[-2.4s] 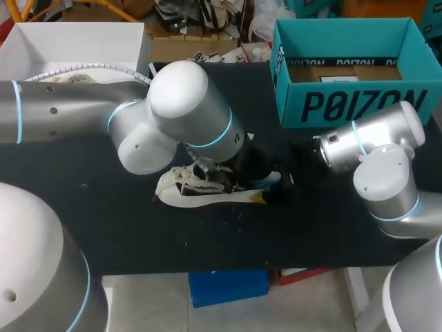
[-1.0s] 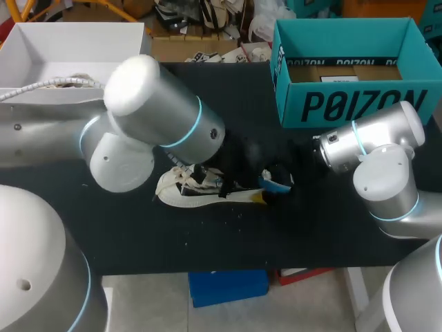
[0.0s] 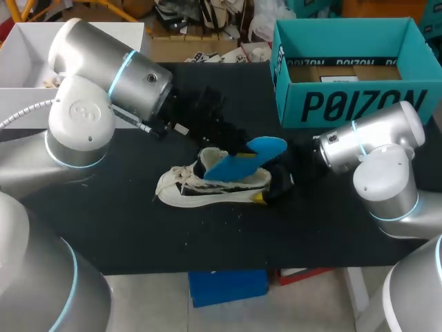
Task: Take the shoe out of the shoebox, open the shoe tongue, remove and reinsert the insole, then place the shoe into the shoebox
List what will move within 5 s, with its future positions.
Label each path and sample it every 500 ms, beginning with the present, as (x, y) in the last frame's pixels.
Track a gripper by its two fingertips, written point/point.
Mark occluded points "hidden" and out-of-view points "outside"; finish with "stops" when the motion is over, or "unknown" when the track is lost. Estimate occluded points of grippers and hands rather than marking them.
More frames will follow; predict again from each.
blue and white insole: (243, 161) (238, 153) (236, 148) (237, 132) (238, 107) (239, 96) stops
robot's left gripper: (259, 151)/(258, 153) (242, 128)/(242, 129) (233, 127)/(233, 129) (231, 108)/(230, 109) (227, 77)/(227, 78) (230, 66)/(229, 67) stops
robot's right gripper: (250, 198)/(249, 175) (250, 198)/(249, 175) (250, 198)/(249, 175) (250, 198)/(249, 175) (250, 198)/(249, 175) (250, 198)/(249, 175) (262, 197)/(256, 170) (264, 184)/(259, 159) (259, 190)/(255, 162) (252, 189)/(247, 162) (246, 196)/(242, 169)

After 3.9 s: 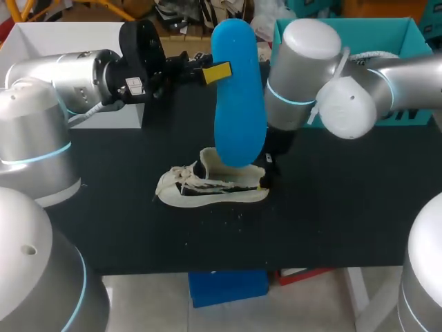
robot's right gripper: (260, 189)/(256, 162) (254, 189)/(250, 162) (247, 196)/(243, 168) (239, 196)/(235, 168) (240, 197)/(233, 167) (245, 195)/(241, 166) (250, 200)/(247, 172) (253, 201)/(251, 174) (258, 198)/(254, 171) (268, 187)/(263, 160) (251, 173)/(244, 147)

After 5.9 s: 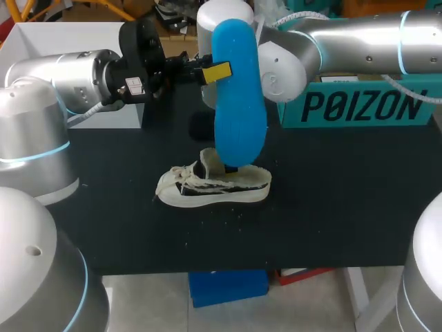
black and white canvas sneaker: (214, 183) (214, 183) (214, 181) (245, 137) (249, 132) (241, 139) (232, 150) (235, 159) stops
robot's right gripper: (229, 176)/(223, 153) (225, 171)/(224, 165) (225, 167)/(225, 167) (254, 122)/(254, 122) (262, 124)/(262, 124) (255, 130)/(255, 129) (243, 144)/(243, 144) (244, 155)/(246, 155) (232, 134)/(259, 136) (243, 117)/(276, 126) (255, 109)/(282, 126)

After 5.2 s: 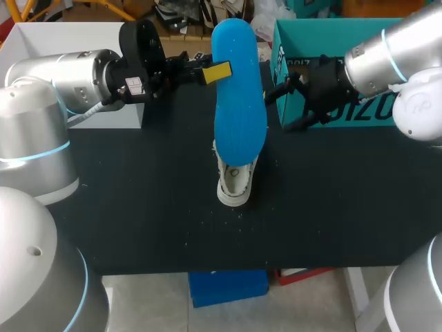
blue and white insole: (239, 94) (244, 109) (249, 124) (253, 138) (240, 170) (243, 190) (238, 195) (227, 183) (223, 174) (229, 147) (231, 139)
robot's left gripper: (230, 66)/(229, 67) (230, 67)/(230, 68) (239, 93)/(238, 95) (249, 134)/(249, 136) (234, 173)/(234, 176) (238, 214)/(237, 216) (238, 219)/(237, 221) (224, 213)/(223, 214) (222, 202)/(222, 203) (227, 172)/(226, 173) (231, 161)/(231, 162)
robot's right gripper: (259, 107)/(282, 128) (265, 106)/(279, 131) (267, 107)/(278, 133) (267, 107)/(278, 133) (267, 107)/(279, 133) (267, 107)/(278, 133) (267, 107)/(278, 133) (267, 107)/(278, 132) (267, 107)/(278, 133) (267, 107)/(279, 133) (263, 106)/(272, 131)

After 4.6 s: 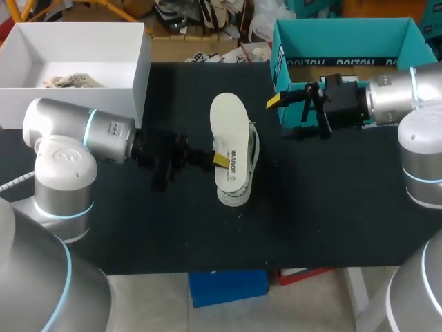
robot's left gripper: (228, 166)/(228, 167) (231, 161)/(231, 162) (231, 161)/(230, 162) (231, 161)/(230, 162) (226, 158)/(216, 168) (223, 143)/(195, 164) (227, 146)/(190, 163) (241, 153)/(200, 158) (247, 139)/(207, 141) (251, 107)/(212, 110) (246, 90)/(209, 93)
robot's right gripper: (267, 107)/(279, 133) (260, 107)/(269, 131) (244, 122)/(247, 140) (235, 133)/(236, 140) (234, 135)/(235, 136) stops

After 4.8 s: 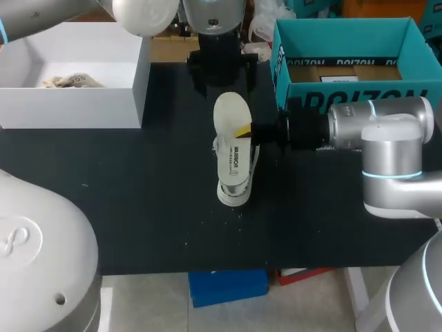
robot's left gripper: (248, 94)/(211, 97) (247, 89)/(211, 93) (251, 105)/(213, 109) (252, 135)/(213, 143) (232, 138)/(196, 153) (216, 140)/(190, 161) (214, 128)/(196, 154) (220, 127)/(211, 153) (222, 133)/(219, 143) (231, 125)/(229, 135) (236, 125)/(235, 129)

